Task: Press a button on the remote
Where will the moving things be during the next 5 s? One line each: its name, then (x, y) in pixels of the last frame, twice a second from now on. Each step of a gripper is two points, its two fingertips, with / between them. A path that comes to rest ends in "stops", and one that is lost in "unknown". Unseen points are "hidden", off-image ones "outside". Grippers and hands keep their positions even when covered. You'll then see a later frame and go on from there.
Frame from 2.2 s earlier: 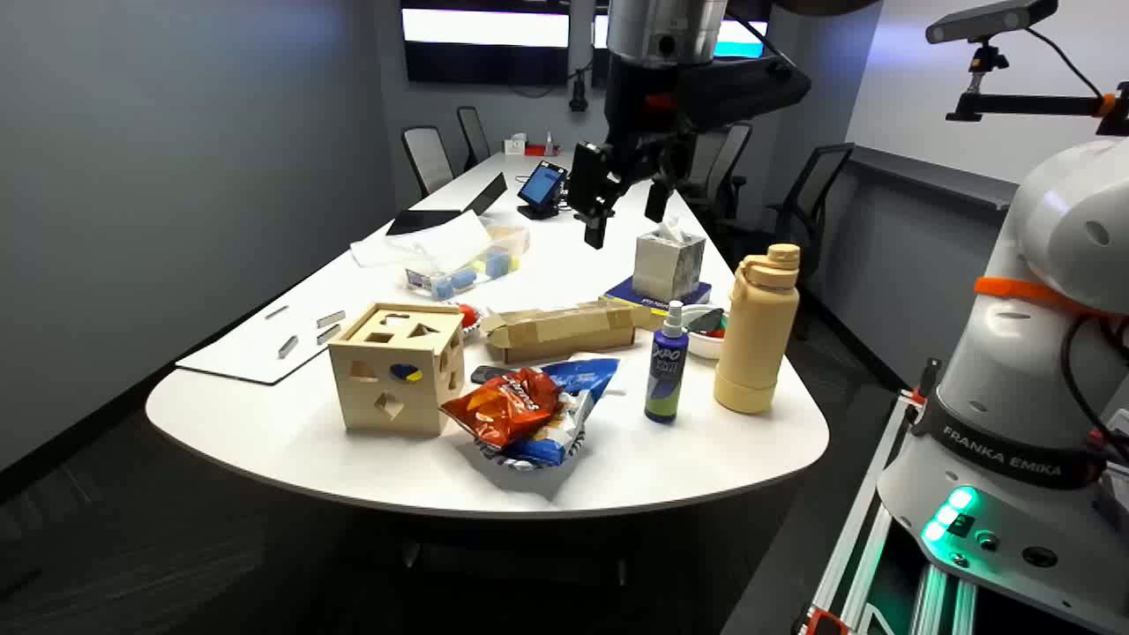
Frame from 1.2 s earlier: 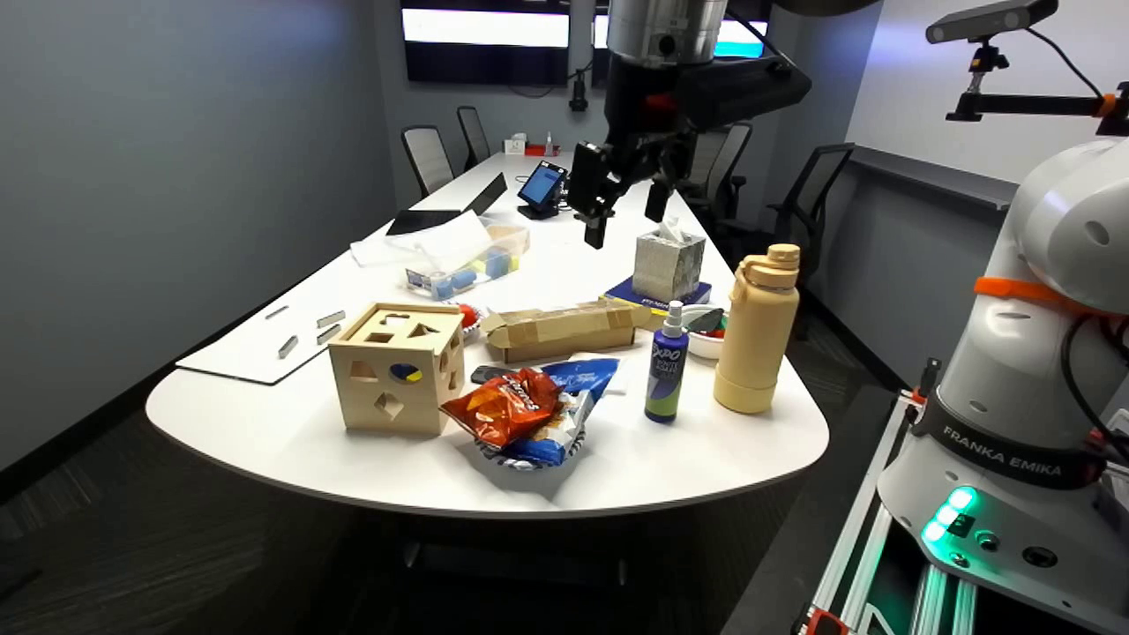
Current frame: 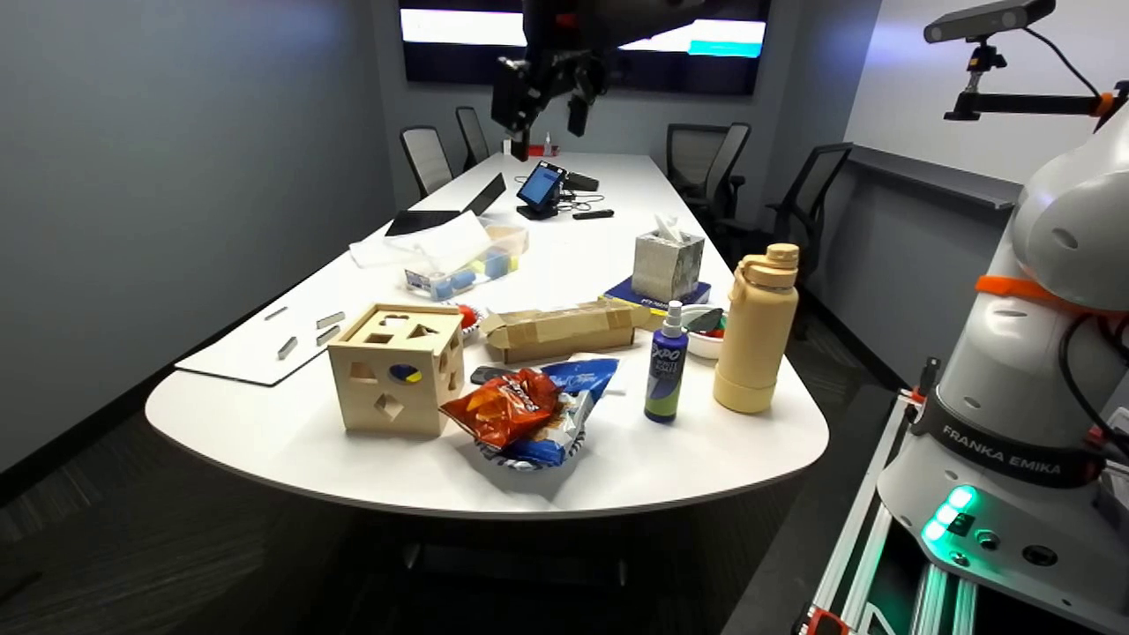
gripper: (575, 133)/(524, 156) (544, 204)/(500, 228) (531, 257)/(491, 279) (531, 299)/(493, 321) (528, 312)/(491, 334) (527, 314)/(491, 336) (519, 334)/(494, 352) (509, 347)/(505, 350) (498, 354)/(498, 355) stops

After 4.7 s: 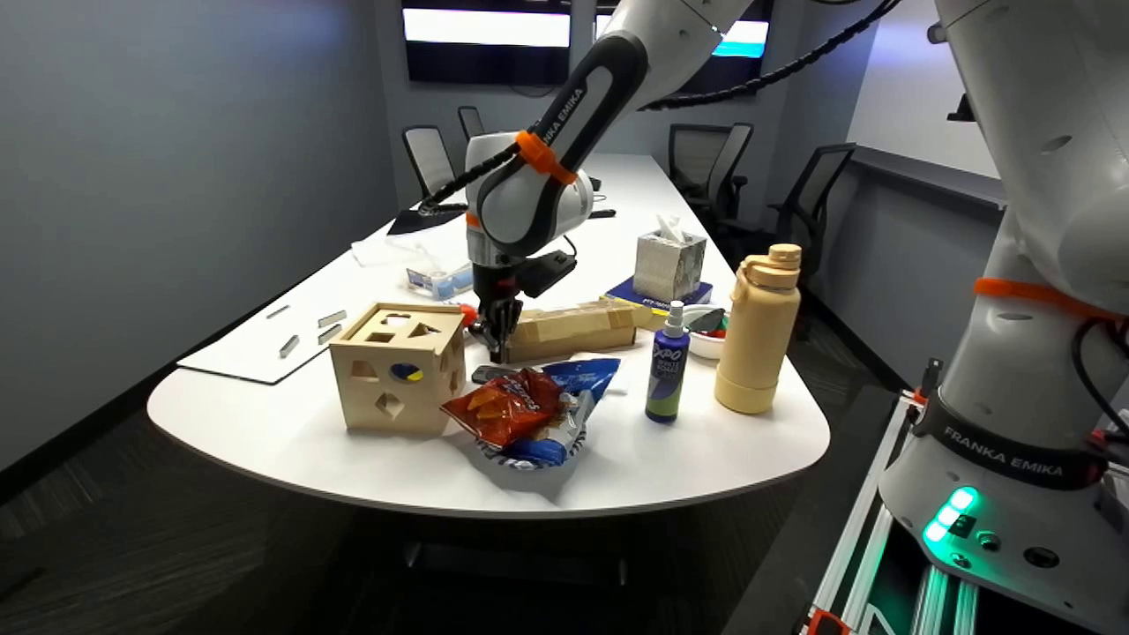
gripper: (499, 360)/(498, 360) (493, 364)/(493, 365) (493, 368)/(493, 369) (493, 369)/(493, 370) (493, 370)/(493, 370) (494, 370)/(493, 370) (490, 367)/(490, 368) (490, 367)/(490, 367) (496, 368)/(496, 368) (502, 364)/(501, 364) (514, 341)/(507, 349)

